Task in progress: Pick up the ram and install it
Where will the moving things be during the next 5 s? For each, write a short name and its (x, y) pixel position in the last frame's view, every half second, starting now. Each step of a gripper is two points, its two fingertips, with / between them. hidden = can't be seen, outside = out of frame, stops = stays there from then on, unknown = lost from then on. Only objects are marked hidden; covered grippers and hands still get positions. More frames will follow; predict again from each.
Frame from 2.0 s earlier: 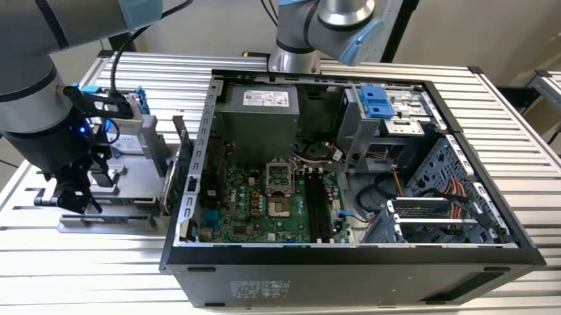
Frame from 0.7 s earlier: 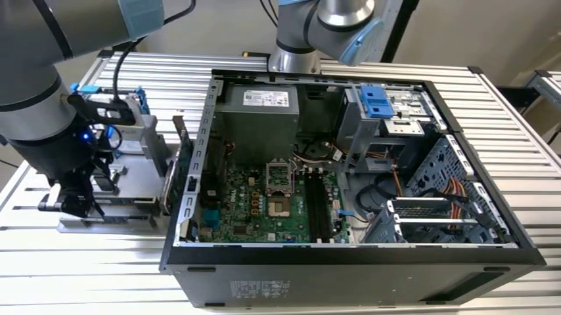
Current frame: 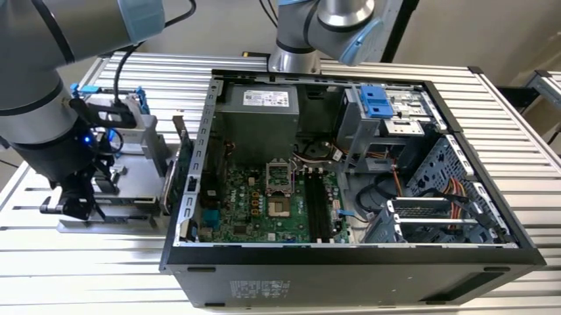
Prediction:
gripper: (111, 179)/(91, 226) (112, 181)/(91, 228) (112, 182)/(92, 230) (113, 184)/(93, 231) (114, 185)/(94, 232) (114, 186)/(95, 233) (115, 188)/(96, 234) (116, 189)/(96, 236) (116, 191)/(97, 238) stops

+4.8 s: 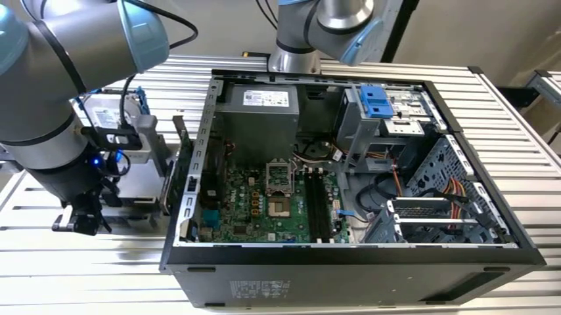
gripper: (117, 193)/(98, 240) (117, 194)/(98, 241) (117, 194)/(98, 241) (117, 194)/(98, 241) (111, 220)/(111, 220) stops

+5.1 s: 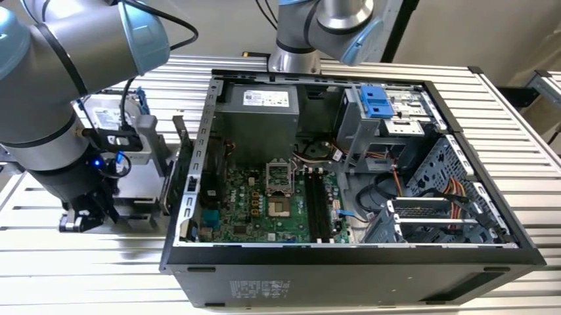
RAM stick: (106, 220) (106, 220) (105, 219) (105, 218) (103, 217) (102, 215) (102, 214) (101, 213) (99, 211) stops
gripper: (111, 220)/(111, 220) (111, 220)/(111, 220) (111, 220)/(111, 220) (109, 218)/(109, 218) (108, 217)/(108, 217) (107, 215)/(107, 215) (106, 214)/(106, 214) (105, 212)/(105, 212) (104, 211)/(104, 211) stops

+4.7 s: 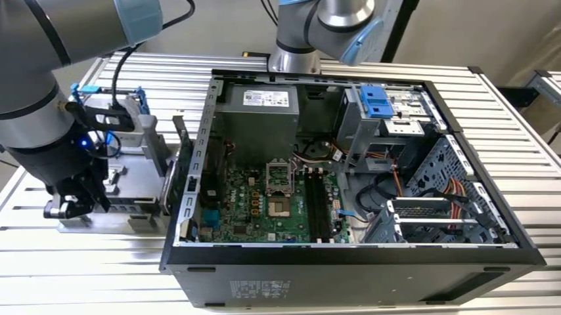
RAM stick: (97, 209) (96, 207) (95, 206) (94, 204) (93, 203) (92, 202) (91, 200) (90, 199) stops
gripper: (103, 209)/(103, 209) (101, 207)/(101, 207) (100, 206)/(100, 206) (99, 204)/(99, 204) (98, 203)/(98, 203) (97, 202)/(97, 202) (96, 200)/(96, 200) (95, 199)/(95, 199) stops

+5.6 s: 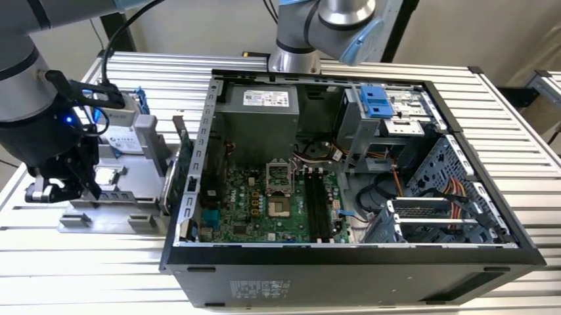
RAM stick: (88, 196) (87, 195) (87, 194) (86, 193) (86, 192) (85, 191) (84, 190) (83, 189) (82, 187) stops
gripper: (93, 196)/(93, 196) (93, 195)/(93, 195) (92, 194)/(92, 194) (91, 193)/(91, 193) (91, 192)/(91, 192) (90, 191)/(90, 191) (89, 190)/(89, 190) (88, 189)/(88, 189) (87, 187)/(87, 187) stops

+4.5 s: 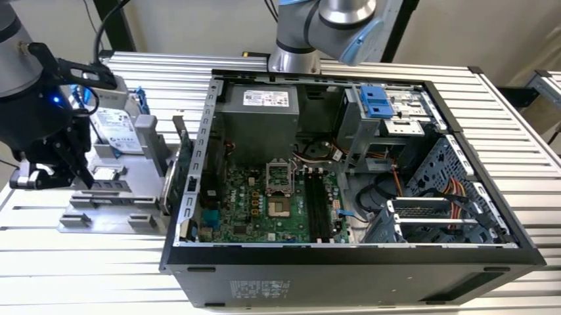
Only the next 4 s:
RAM stick: (81, 186) (79, 184) (78, 182) (77, 179) (76, 177) (74, 175) (72, 172) (70, 169) (68, 166)
gripper: (86, 185)/(86, 185) (84, 183)/(84, 183) (83, 181)/(83, 181) (81, 180)/(81, 180) (80, 177)/(80, 177) (78, 175)/(78, 175) (76, 172)/(76, 172) (74, 169)/(74, 169) (72, 166)/(72, 166)

